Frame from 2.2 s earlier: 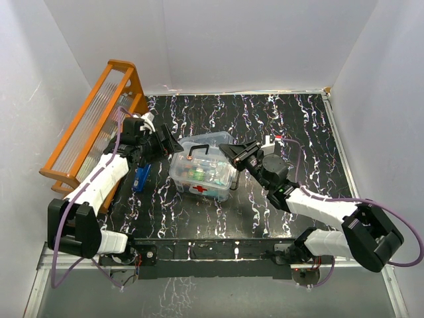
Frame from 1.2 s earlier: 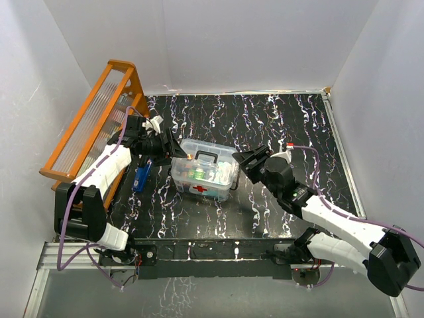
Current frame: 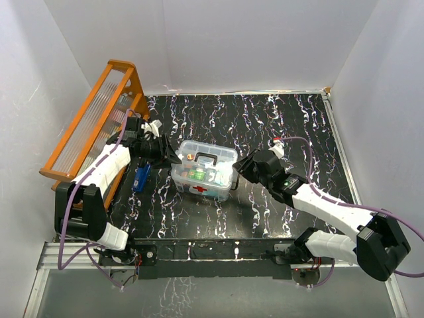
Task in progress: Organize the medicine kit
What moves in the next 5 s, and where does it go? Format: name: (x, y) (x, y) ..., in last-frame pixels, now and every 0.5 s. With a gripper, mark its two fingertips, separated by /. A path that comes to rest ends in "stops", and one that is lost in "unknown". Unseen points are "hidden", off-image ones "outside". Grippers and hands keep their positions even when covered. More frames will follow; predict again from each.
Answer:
robot's left gripper: (175, 166)/(181, 162) (179, 168)/(184, 164) (178, 168)/(187, 163) (174, 165)/(187, 159) (176, 165)/(189, 159) (176, 166)/(189, 159) (177, 166)/(189, 159) (176, 165)/(189, 158) (167, 153)/(185, 149) (176, 139)/(195, 139) (185, 138)/(204, 142)
robot's right gripper: (234, 165)/(239, 168) (239, 158)/(242, 161) (240, 156)/(248, 161) (239, 157)/(254, 165) (235, 159)/(250, 167) (231, 159)/(246, 168) (230, 158)/(244, 168) (233, 159)/(249, 167) (243, 161)/(256, 171) (243, 165)/(249, 178) (242, 160)/(244, 174)

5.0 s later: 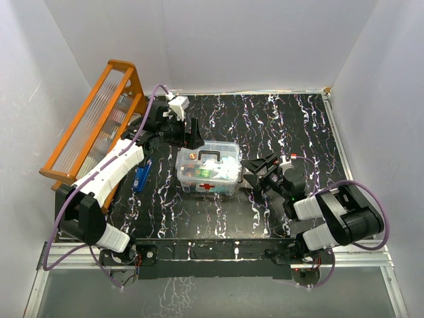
clear first-aid box with red cross: (209, 169) (207, 169) (207, 168) (207, 168) (207, 168) (207, 168) (207, 168) (207, 168) (210, 168) (218, 169) (227, 169)
clear lid with black handle: (209, 162) (208, 161) (207, 161) (207, 161) (207, 161) (207, 161) (207, 161) (207, 161) (210, 161) (218, 162) (227, 162)
robot's left gripper: (185, 138)/(204, 142) (185, 140)/(204, 144) (181, 142)/(201, 145) (172, 145)/(194, 146) (163, 154)/(185, 151) (167, 157)/(186, 153) (168, 158)/(187, 154) (169, 159)/(187, 154) (174, 162)/(190, 158) (189, 164)/(196, 161) (198, 166)/(206, 162)
robot's right gripper: (242, 160)/(244, 174) (239, 159)/(239, 172) (237, 155)/(239, 163) (233, 154)/(241, 161) (231, 156)/(241, 161) (231, 155)/(242, 161) (232, 157)/(242, 162) (233, 157)/(241, 160) (229, 157)/(242, 160) (222, 149)/(237, 150) (212, 155)/(226, 154)

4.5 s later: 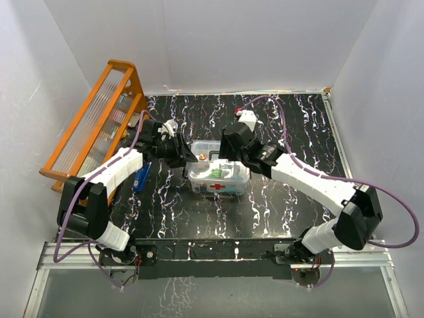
clear first-aid box with red cross: (218, 169) (228, 169) stops
clear lid with black handle: (219, 162) (228, 162) stops
robot's left gripper: (191, 164)/(198, 161) (197, 167)/(206, 162) (181, 164)/(195, 156) (189, 172)/(200, 160) (196, 171)/(202, 156) (195, 170)/(202, 160) (193, 168)/(200, 160) (194, 165)/(200, 159) stops
robot's right gripper: (221, 150)/(235, 150) (211, 155)/(225, 153) (208, 156)/(221, 154) (208, 158)/(220, 154) (208, 157)/(220, 154) (209, 157)/(220, 154) stops

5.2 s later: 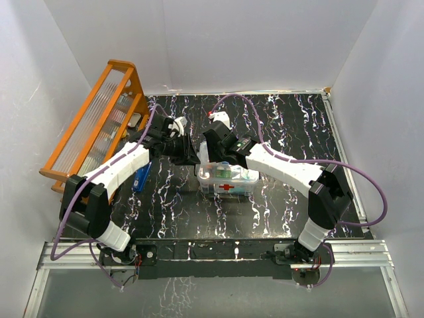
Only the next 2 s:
robot's left gripper: (196, 163)/(200, 162) (198, 163)/(200, 163) (193, 158)/(201, 158) (175, 155)/(195, 153) (157, 145)/(181, 145)
robot's right gripper: (212, 156)/(220, 154) (212, 156)/(220, 154) (210, 154)/(219, 153) (237, 148)/(249, 148) (267, 149)/(293, 152)

